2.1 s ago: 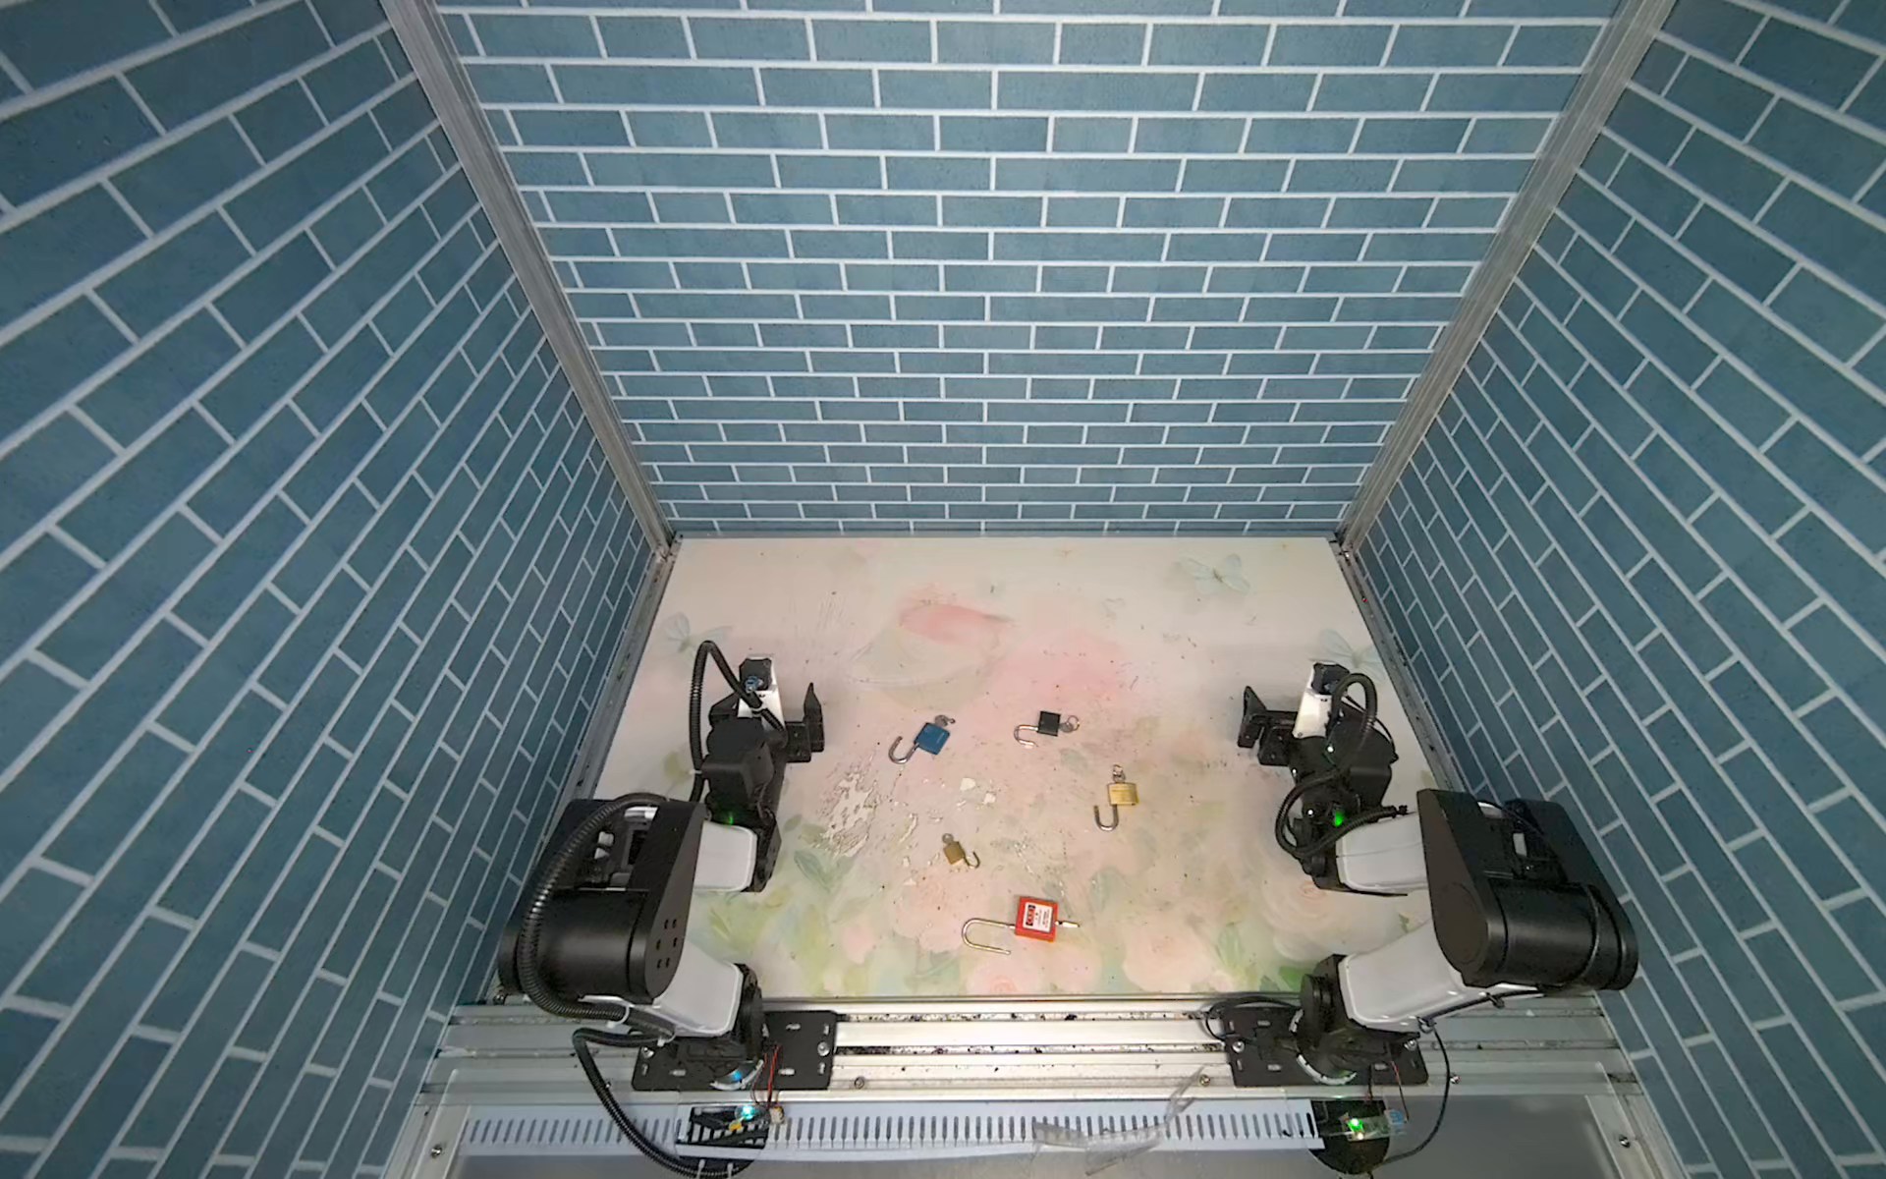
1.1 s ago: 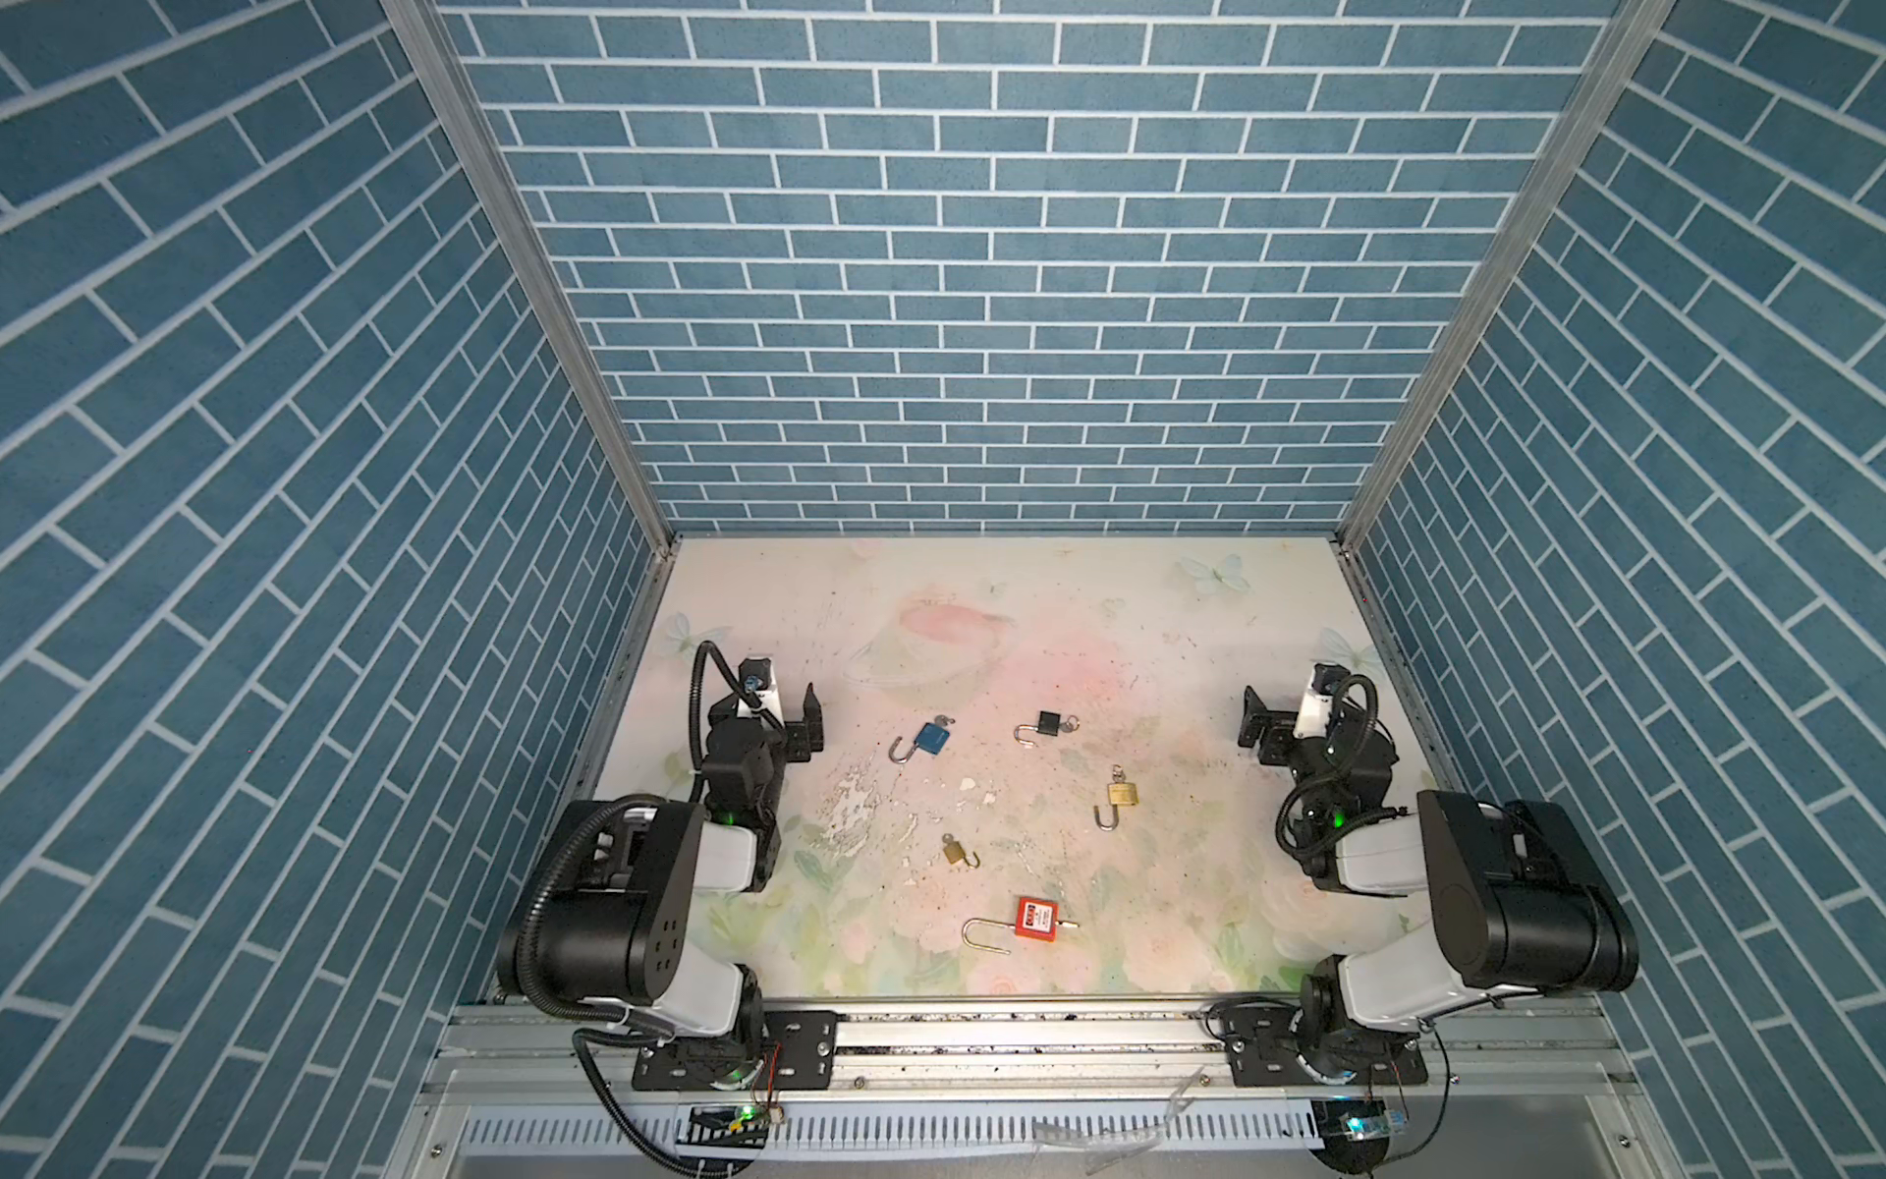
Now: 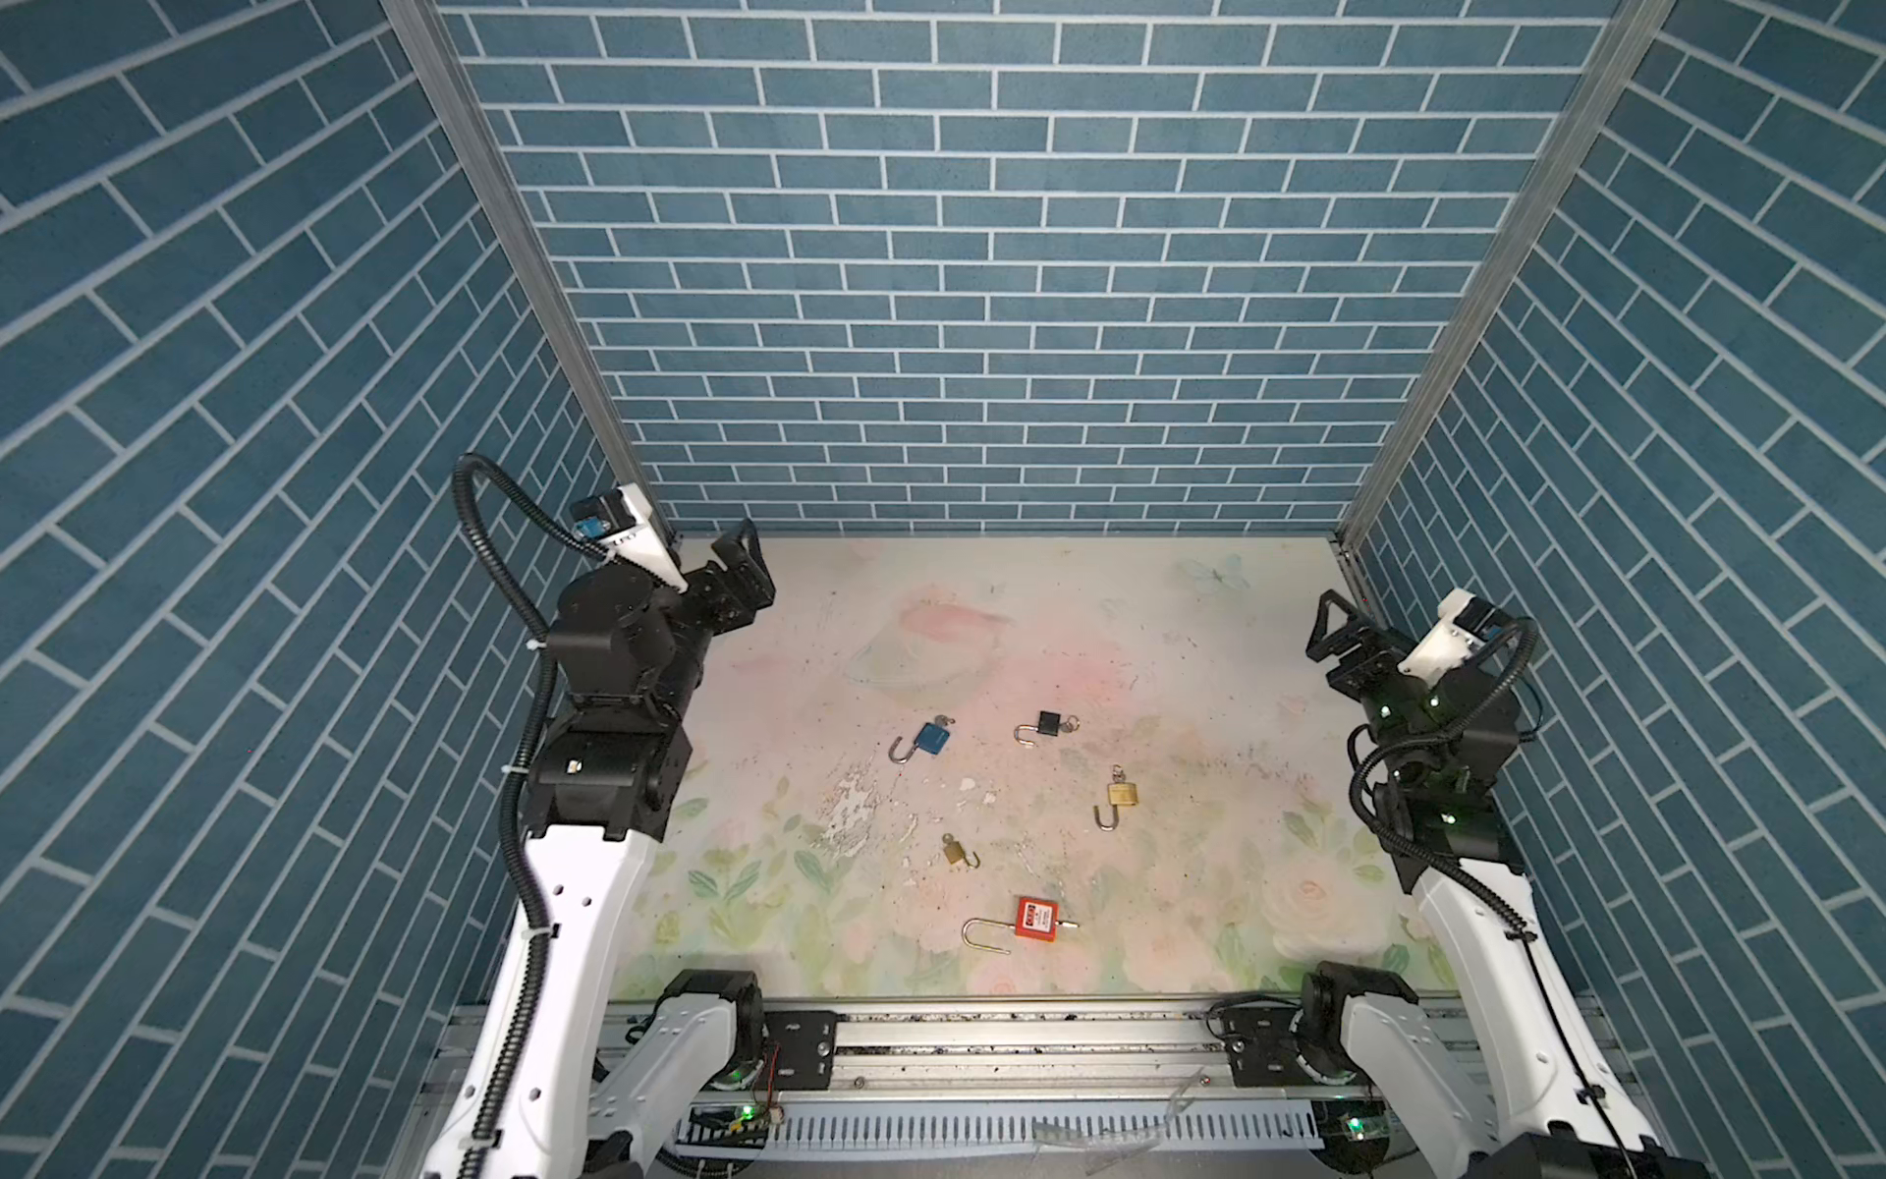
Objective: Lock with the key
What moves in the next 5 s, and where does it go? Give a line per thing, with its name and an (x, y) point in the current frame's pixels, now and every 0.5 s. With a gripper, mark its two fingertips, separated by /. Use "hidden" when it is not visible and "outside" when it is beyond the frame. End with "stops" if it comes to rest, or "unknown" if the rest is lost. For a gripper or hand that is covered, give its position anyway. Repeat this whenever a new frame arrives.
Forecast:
robot's left gripper: (677, 550)/(749, 525) (791, 680)/(852, 654) (882, 802)/(942, 777) (882, 824)/(938, 789) (896, 827)/(949, 790) (914, 800)/(966, 764) (911, 763)/(961, 730) (887, 722)/(936, 691) (876, 726)/(928, 696) (900, 746)/(943, 707) (905, 763)/(935, 716)
robot's right gripper: (1328, 593)/(1385, 628) (1189, 640)/(1238, 657) (1038, 737)/(1087, 706) (1030, 834)/(1065, 775) (1024, 829)/(1058, 770) stops

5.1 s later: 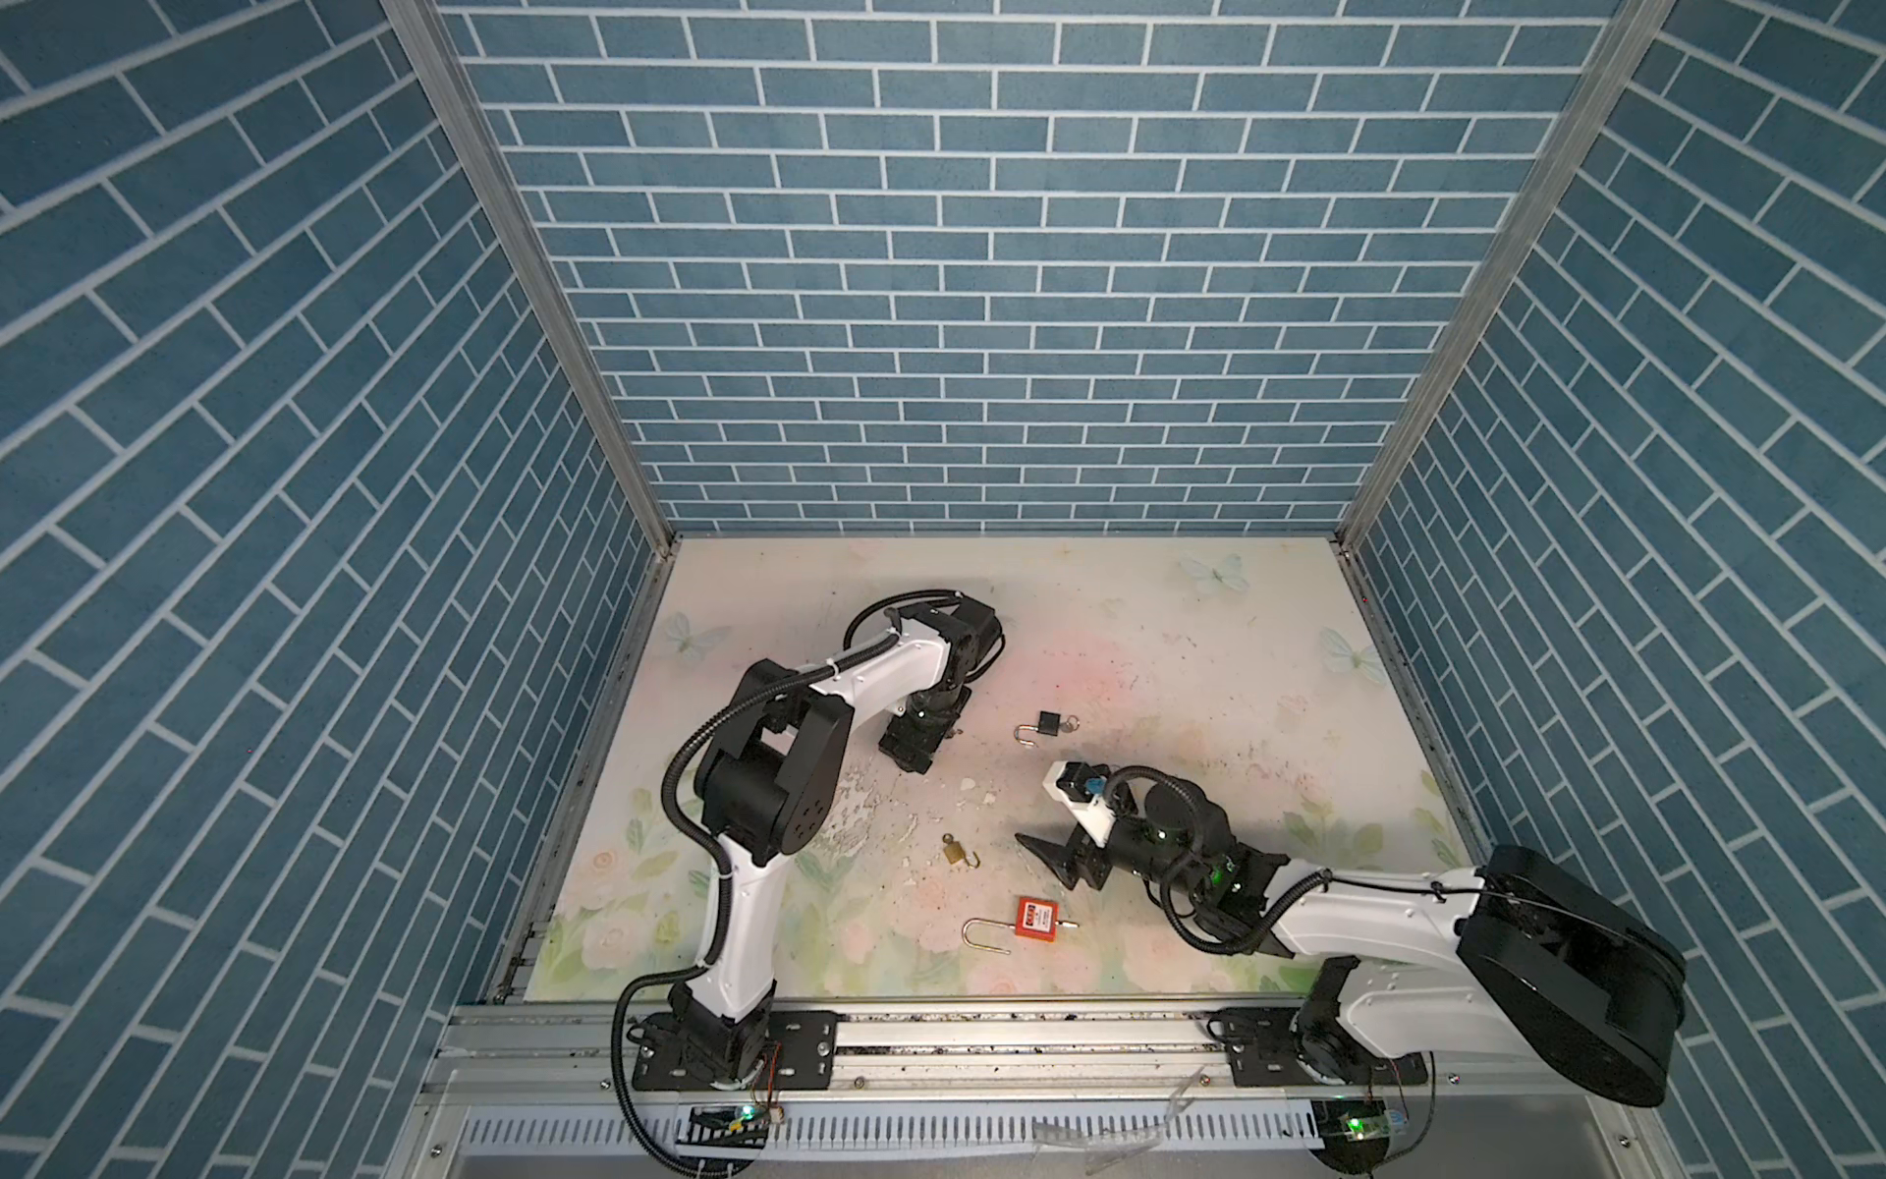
blue padlock: hidden hidden hidden hidden hidden (975, 634) (992, 693) (1009, 745) stops
robot's left gripper: (904, 767)/(932, 719) (907, 762)/(933, 717) (920, 750)/(935, 727) (918, 748)/(932, 728) (907, 688)/(933, 679) (930, 645)/(958, 653) (971, 713)/(991, 736) (990, 727)/(1004, 756) (997, 735)/(1011, 765) (1005, 752)/(1016, 783) (997, 732)/(1011, 761)
robot's right gripper: (1017, 837)/(1049, 780) (1017, 837)/(1049, 779) (1018, 836)/(1050, 778) (1019, 834)/(1051, 777) (1038, 731)/(1090, 693) (1083, 686)/(1136, 665) (1070, 718)/(1109, 692) (1040, 764)/(1072, 725) (1046, 748)/(1083, 720) (1053, 729)/(1095, 705) (1072, 695)/(1110, 686)

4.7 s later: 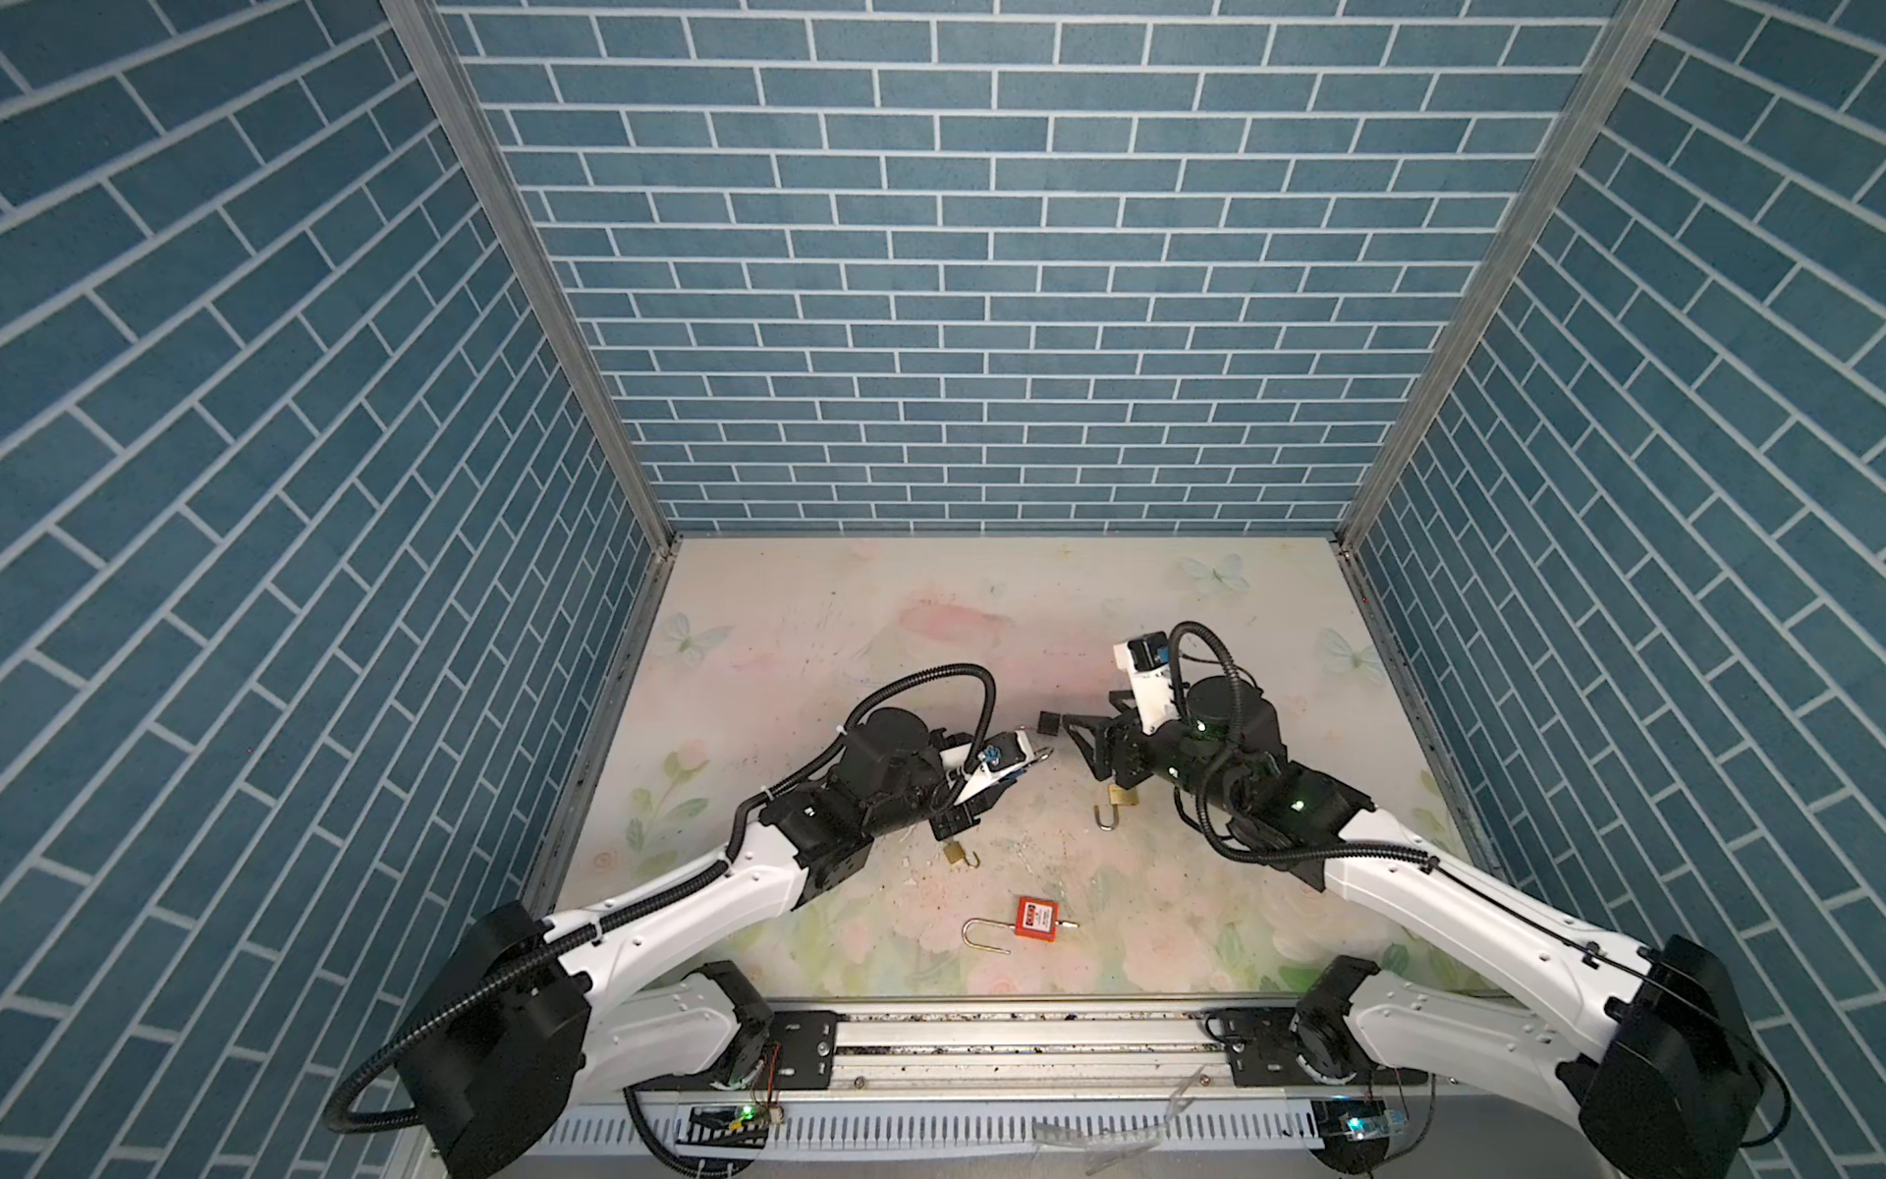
blue padlock: (1023, 758) (1014, 734) (1016, 741) (1017, 743) (1019, 743) (1020, 741) (1020, 740) (1015, 733) (1009, 726) stops
robot's right gripper: (1065, 719)/(1108, 698) (1061, 713)/(1094, 716) (1030, 736)/(1047, 744) (1031, 733)/(1039, 737) (1040, 731)/(1041, 731) (1040, 738)/(1041, 737) (1031, 740)/(1033, 739) (1026, 734)/(1028, 733) (1019, 731)/(1020, 730) (1009, 734)/(1011, 733) (1002, 743)/(1003, 742)

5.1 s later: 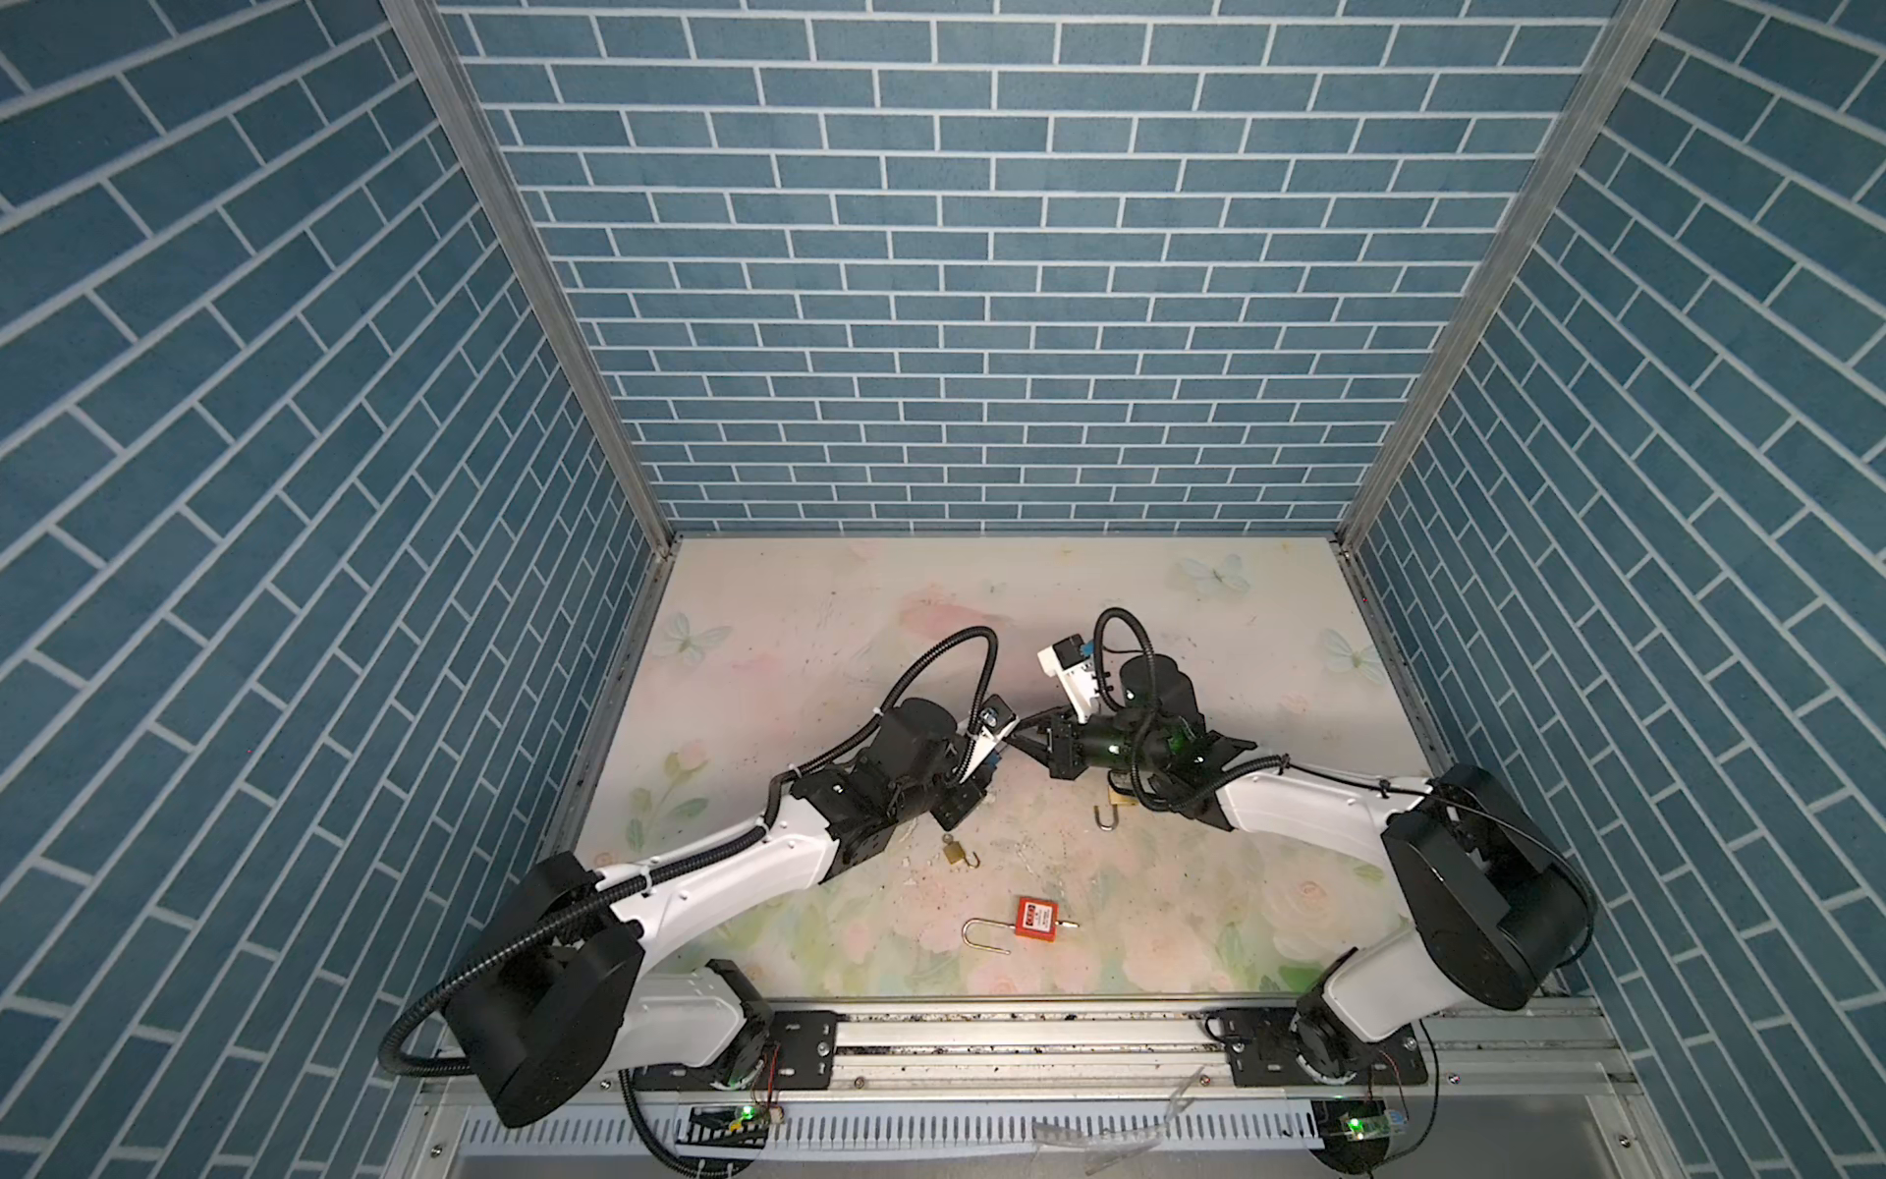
blue padlock: (996, 728) (999, 735) (999, 737) (1011, 742) (1021, 769) (1023, 777) (1023, 772) (1020, 768) (1023, 743) (999, 700) (940, 666)
robot's left gripper: (977, 741)/(996, 765) (977, 753)/(995, 776) (978, 761)/(996, 784) (1002, 746)/(1017, 773) (1007, 762)/(1015, 792) (1008, 768)/(1014, 799) (1005, 766)/(1012, 797) (997, 765)/(1006, 795) (1010, 741)/(1023, 769) (996, 697)/(1020, 717) (935, 673)/(955, 662)
robot's right gripper: (1001, 743)/(1003, 742) (999, 755)/(1001, 754) (998, 764)/(1000, 763) (1022, 750)/(1023, 749) (1034, 772)/(1035, 771) (1035, 781)/(1036, 780) (1029, 780)/(1030, 779) (1016, 780)/(1017, 779) (1034, 748)/(1037, 746) (1105, 685)/(1123, 671) (1045, 754)/(1063, 733)

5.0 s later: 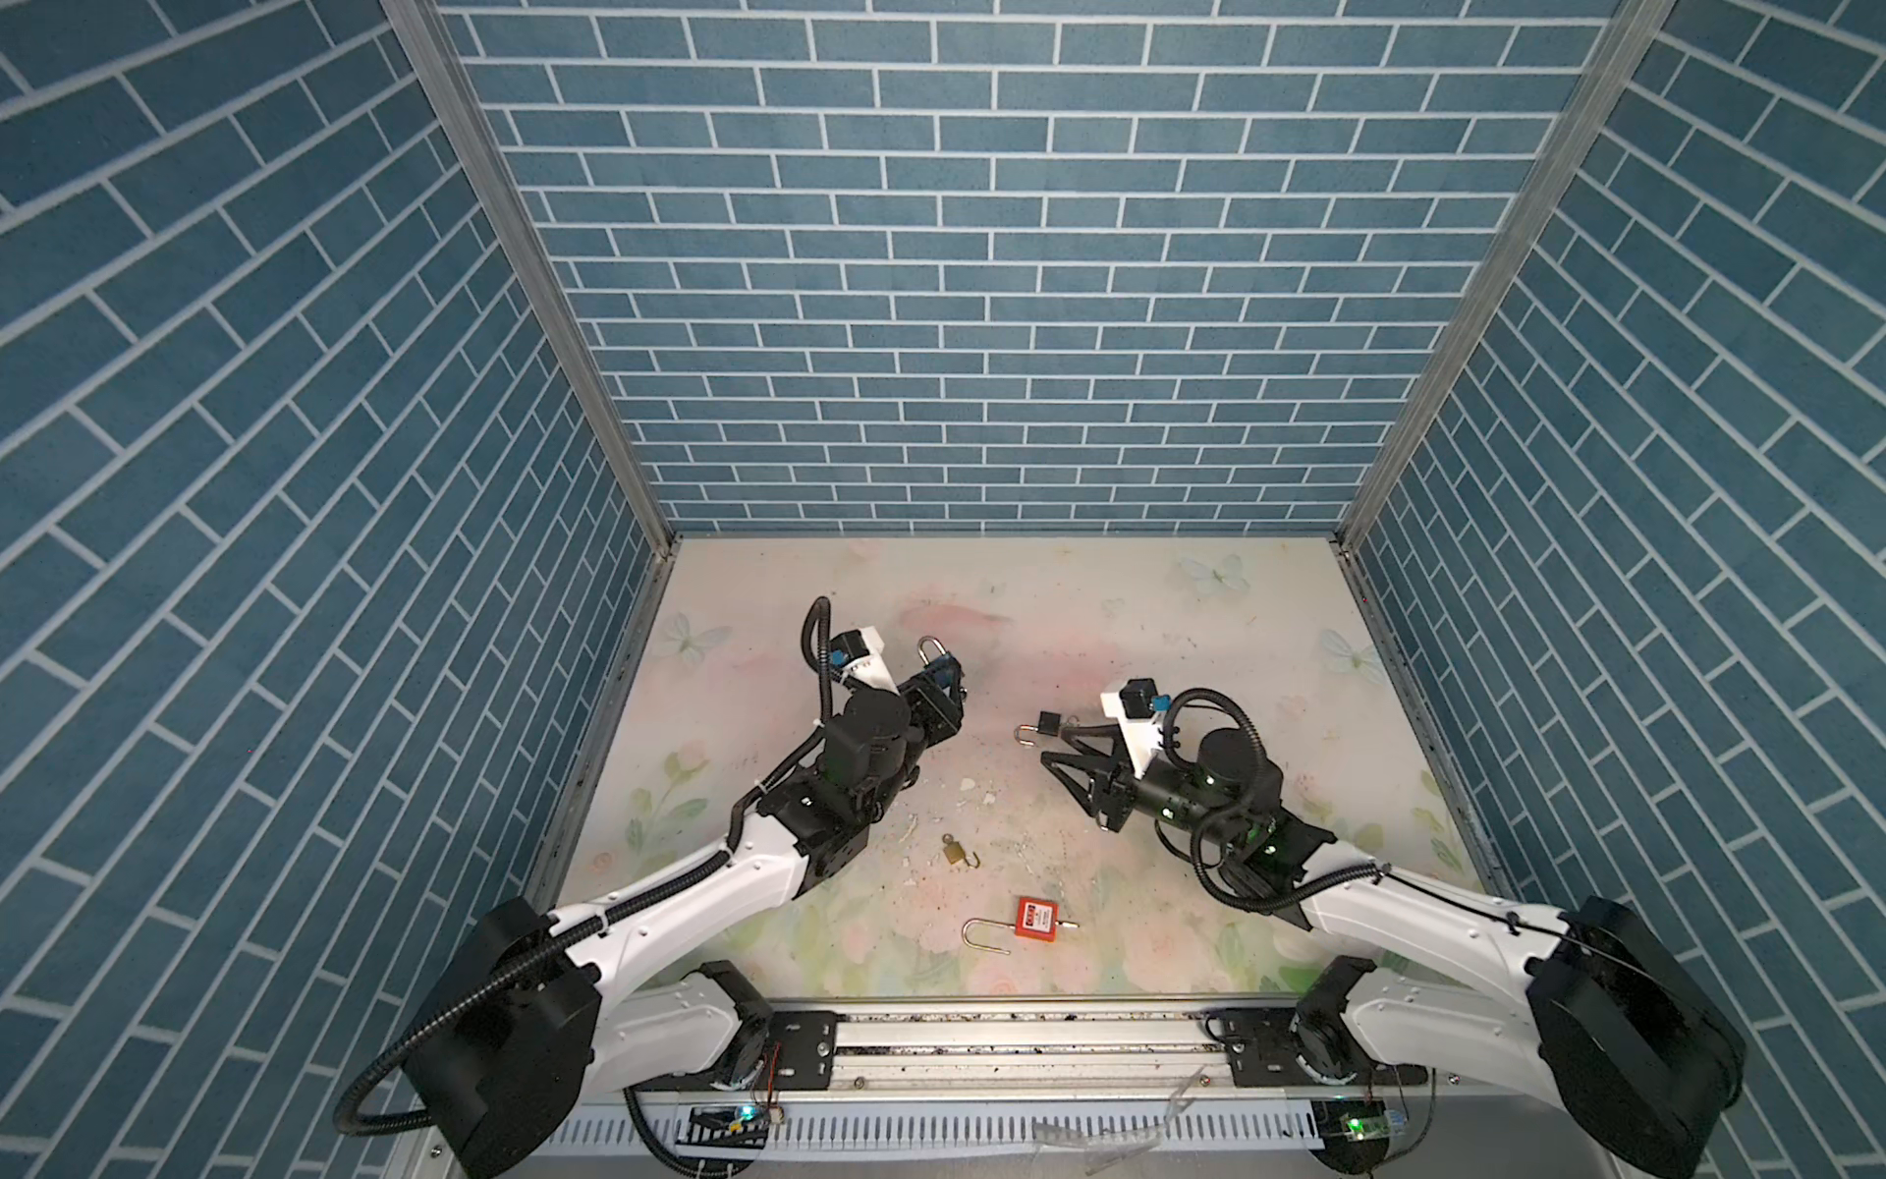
blue padlock: (940, 666) (918, 688) (911, 695) (911, 696) (905, 693) (884, 684) hidden hidden hidden hidden hidden
small silver key: (958, 696) (943, 705) (938, 707) (937, 707) (933, 707) (938, 710) (982, 721) stops
robot's left gripper: (935, 673)/(955, 662) (917, 699)/(927, 680) (915, 701)/(923, 681) (917, 703)/(925, 683) (915, 703)/(922, 683) (860, 683)/(865, 662) (846, 696)/(864, 676) (880, 753)/(906, 747) (887, 754)/(913, 755) (882, 757)/(908, 758) (875, 767)/(903, 768)
robot's right gripper: (1045, 754)/(1063, 733) (980, 709)/(994, 693) (944, 714)/(955, 700) (939, 710)/(944, 704) (938, 710)/(939, 709) (948, 728)/(949, 727) (998, 725)/(998, 724) (1002, 740)/(1003, 740) stops

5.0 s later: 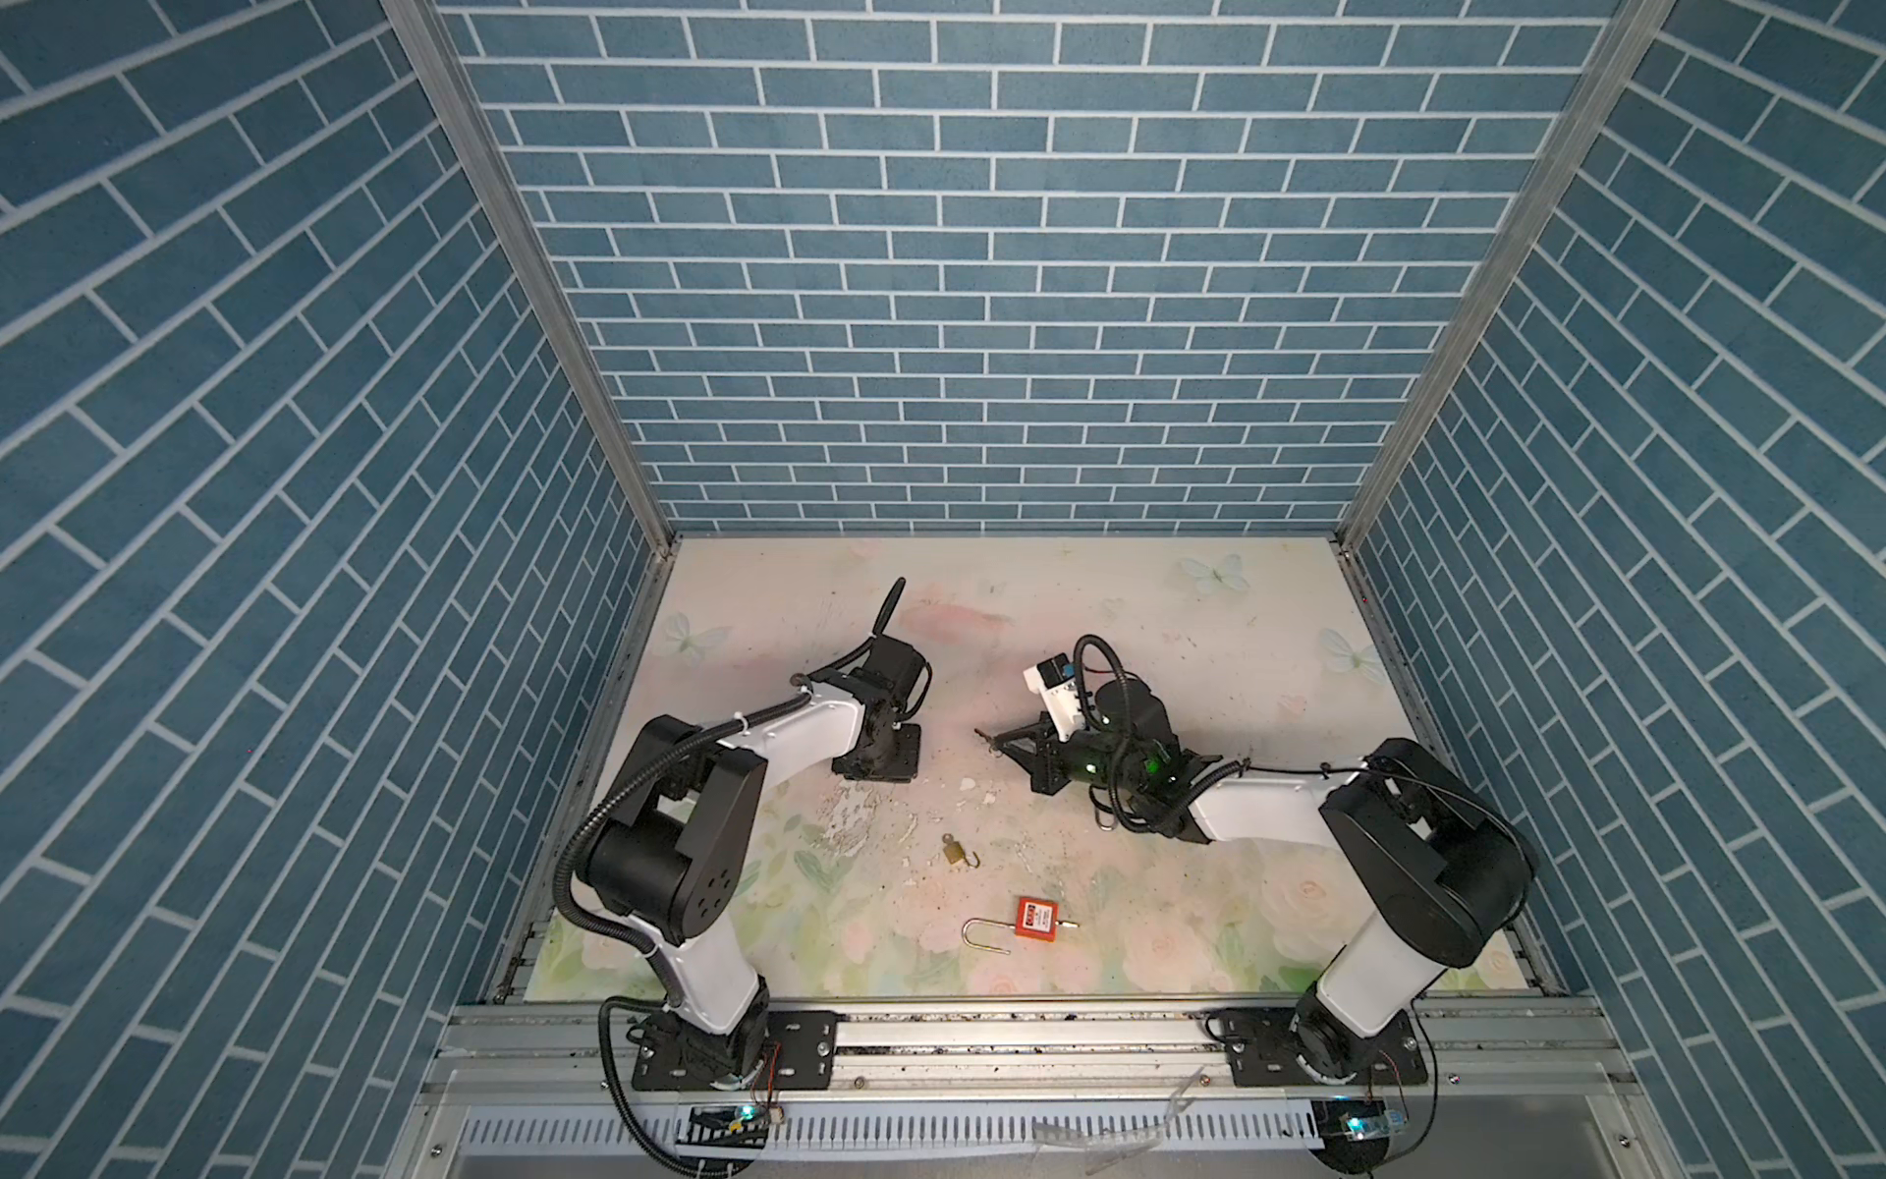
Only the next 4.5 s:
small silver key: (984, 734) (974, 731) (940, 742) (917, 751) (904, 757) (899, 761) (899, 763) (899, 763) hidden hidden
robot's left gripper: (875, 767)/(903, 768) (857, 720)/(904, 721) (802, 665)/(862, 660) (789, 661)/(854, 656) (790, 657)/(856, 653) (790, 657)/(856, 653) (782, 657)/(850, 651) (774, 660)/(841, 647) (875, 666)/(938, 660) (976, 720)/(1033, 698)
robot's right gripper: (996, 742)/(997, 742) (987, 738)/(987, 737) (948, 744)/(949, 744) (919, 755)/(920, 755) (912, 755)/(912, 755) (901, 762)/(908, 760) (898, 760)/(907, 757) (963, 687)/(981, 681) (1082, 685)/(1120, 680) (1138, 704)/(1177, 712)

